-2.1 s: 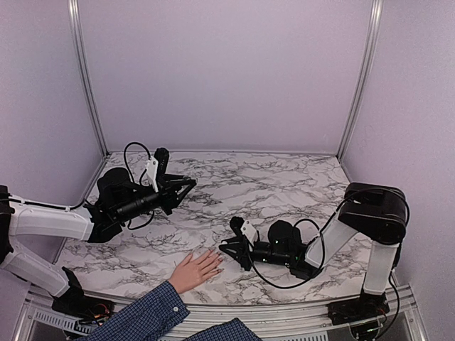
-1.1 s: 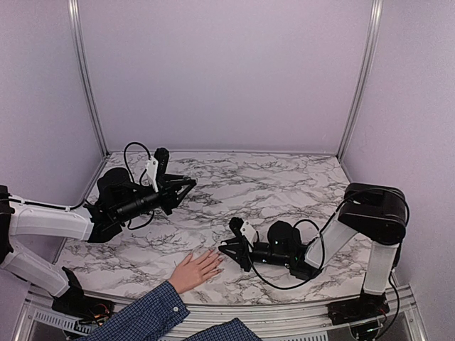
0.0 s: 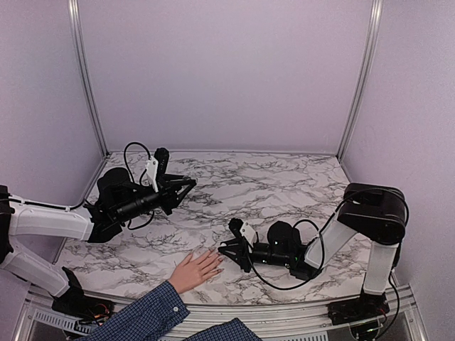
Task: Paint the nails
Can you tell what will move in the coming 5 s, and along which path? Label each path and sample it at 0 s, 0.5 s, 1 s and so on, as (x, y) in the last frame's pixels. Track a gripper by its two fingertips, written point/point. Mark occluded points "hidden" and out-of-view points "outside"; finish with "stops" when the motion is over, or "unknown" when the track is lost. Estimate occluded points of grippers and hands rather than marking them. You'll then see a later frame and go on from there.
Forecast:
robot's right gripper: (220, 249)/(221, 246) (219, 249)/(221, 246) (219, 248)/(221, 245) (220, 247)/(222, 244) (222, 246)/(224, 243) (224, 244)/(226, 242) (226, 240)/(228, 237) (223, 244)/(224, 241) (221, 245)/(222, 242) (222, 245)/(224, 242) (224, 244)/(226, 241)

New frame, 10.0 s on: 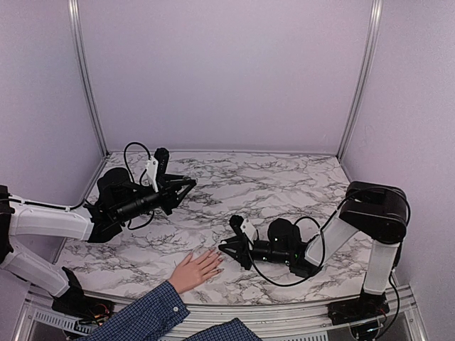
white nail polish brush cap: (223, 244) (223, 244) (224, 244) (225, 243) (227, 242) (225, 243) (223, 245) (224, 245) (225, 244) (227, 241) (231, 233)
robot's right gripper: (220, 247)/(222, 244) (220, 249)/(222, 246) (222, 247)/(224, 244) (223, 245)/(225, 242) (225, 243)/(227, 240) (221, 245)/(223, 242) (220, 247)/(222, 244) (222, 246)/(223, 243) (223, 246)/(225, 243) (225, 243)/(227, 241) (227, 239)/(229, 237)

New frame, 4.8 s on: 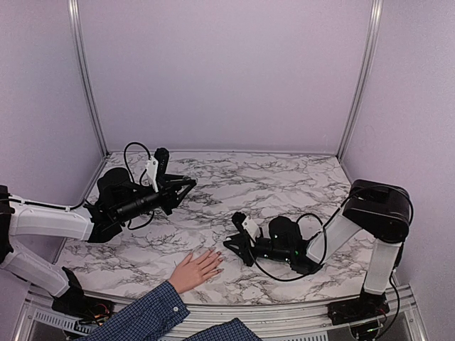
clear nail polish bottle: (191, 180) (192, 182) (199, 189) (205, 201) (209, 211) (214, 218) (216, 221) stops
white nail polish brush cap: (227, 241) (235, 224) (242, 199) (240, 186) (233, 189) (226, 200) (224, 201) stops
robot's left gripper: (190, 179)/(193, 182) (191, 180)/(195, 184) (197, 186)/(200, 190) (206, 196)/(208, 203) (211, 209)/(211, 217) (216, 216)/(216, 224) stops
robot's right gripper: (225, 242)/(227, 240) (232, 230)/(234, 227) (238, 201)/(240, 198) (241, 180)/(242, 176) (228, 195)/(228, 188) (222, 207)/(222, 201) (221, 205)/(220, 200) (221, 207)/(221, 201) stops

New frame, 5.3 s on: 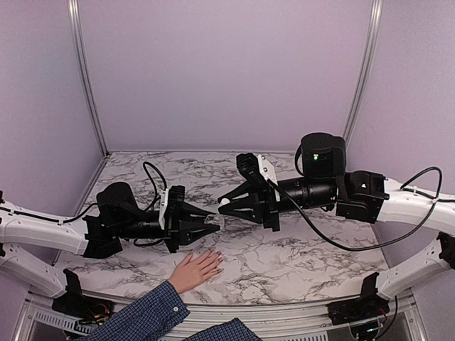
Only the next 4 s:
clear nail polish bottle: (218, 222) (218, 222) (218, 222) (218, 222) (218, 221) (217, 221) (216, 220) (211, 214) (206, 201)
white nail polish brush cap: (223, 205) (224, 204) (224, 204) (225, 204) (224, 205) (222, 206) (218, 209) (214, 202) (210, 190)
robot's left gripper: (218, 219)/(219, 227) (219, 220)/(219, 227) (219, 220)/(219, 228) (218, 218)/(218, 226) (218, 218)/(218, 226) (218, 217)/(218, 225) (218, 217)/(218, 225) (213, 212)/(214, 219) (210, 197)/(213, 204)
robot's right gripper: (219, 210)/(219, 204) (219, 210)/(219, 204) (219, 210)/(219, 204) (221, 209)/(221, 203) (220, 209)/(220, 203) (218, 212)/(218, 206) (215, 215)/(215, 209) (209, 210)/(210, 205) (206, 194)/(209, 188)

